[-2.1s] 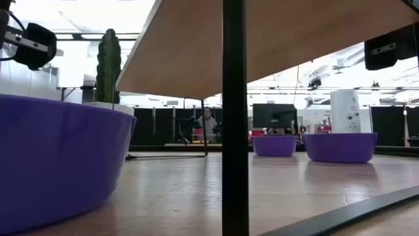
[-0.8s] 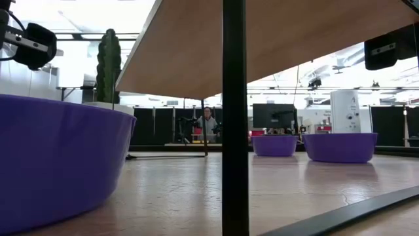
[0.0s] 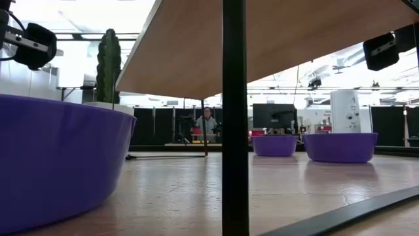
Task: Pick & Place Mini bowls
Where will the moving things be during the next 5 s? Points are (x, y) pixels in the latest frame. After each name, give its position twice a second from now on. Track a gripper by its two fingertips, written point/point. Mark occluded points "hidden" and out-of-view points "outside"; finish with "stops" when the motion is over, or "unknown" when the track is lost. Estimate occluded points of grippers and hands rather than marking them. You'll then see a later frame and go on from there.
green leafy plant: hidden hidden hidden hidden hidden hidden hidden hidden hidden (417, 57) (372, 37)

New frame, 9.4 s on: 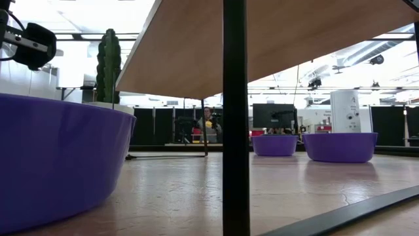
right gripper: outside outside outside (353, 78)/(373, 81) (352, 108)/(371, 111) (355, 125)/(373, 128) (359, 135)/(376, 138) outside outside outside outside

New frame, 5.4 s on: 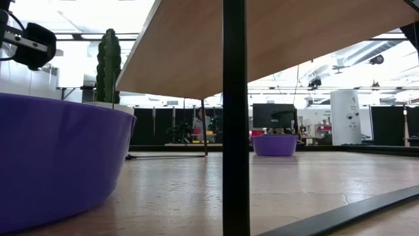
right gripper: outside outside outside outside outside outside (311, 71)/(319, 74) (294, 99)/(302, 104) (285, 110)/(292, 117) (282, 119)/(287, 125) (282, 139)/(288, 145)

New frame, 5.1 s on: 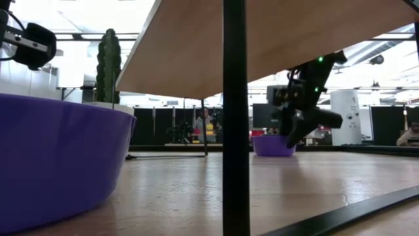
purple mini bowl: (274, 146) (277, 144) (271, 96) hidden hidden hidden hidden hidden hidden hidden hidden
right gripper: (282, 142)/(289, 147) (287, 140)/(289, 143) (283, 88)/(286, 90) outside outside outside outside outside outside outside outside

